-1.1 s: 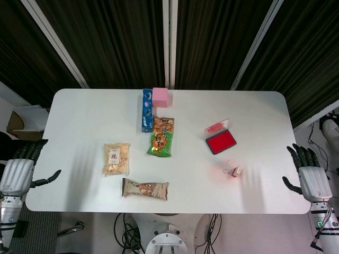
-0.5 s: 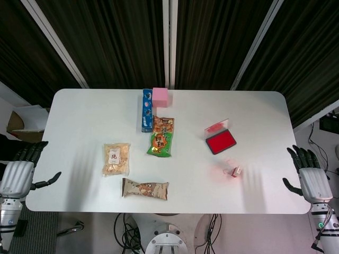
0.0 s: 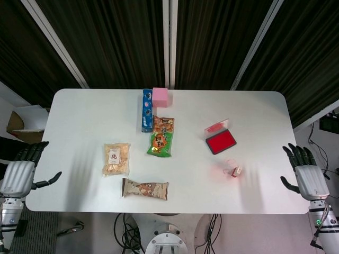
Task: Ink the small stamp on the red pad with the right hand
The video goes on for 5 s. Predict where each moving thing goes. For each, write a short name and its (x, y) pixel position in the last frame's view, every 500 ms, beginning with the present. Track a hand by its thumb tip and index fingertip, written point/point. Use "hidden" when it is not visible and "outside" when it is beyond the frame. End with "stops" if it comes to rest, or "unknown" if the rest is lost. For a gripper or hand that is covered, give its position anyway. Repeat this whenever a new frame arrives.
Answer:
small red and white stamp: (236, 171) (236, 171) (236, 171) (236, 171) (236, 171) (236, 171) (236, 171) (234, 168) (231, 156) (227, 145) (221, 143)
right robot hand: (281, 177)/(283, 147) (275, 174)/(266, 147) (255, 175)/(236, 158) (244, 175)/(229, 163) (240, 175)/(229, 165) (238, 175)/(230, 166) (237, 175)/(230, 167) (236, 172)/(229, 164) (233, 160)/(228, 152) (228, 147)/(223, 138) (222, 145)/(217, 138)

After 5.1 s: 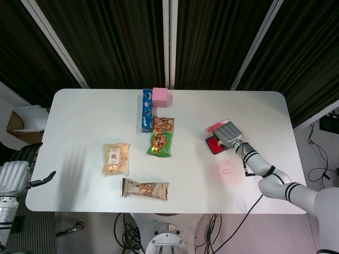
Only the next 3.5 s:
small red and white stamp: (220, 142) (220, 142) (226, 148) (232, 158) (234, 171) stops
right robot hand: (221, 145)/(216, 138) (221, 145)/(216, 137) (226, 151)/(222, 144) (232, 160)/(229, 154) (235, 173)/(232, 168) (234, 173)/(230, 167) (238, 173)/(229, 159) (244, 174)/(229, 148)

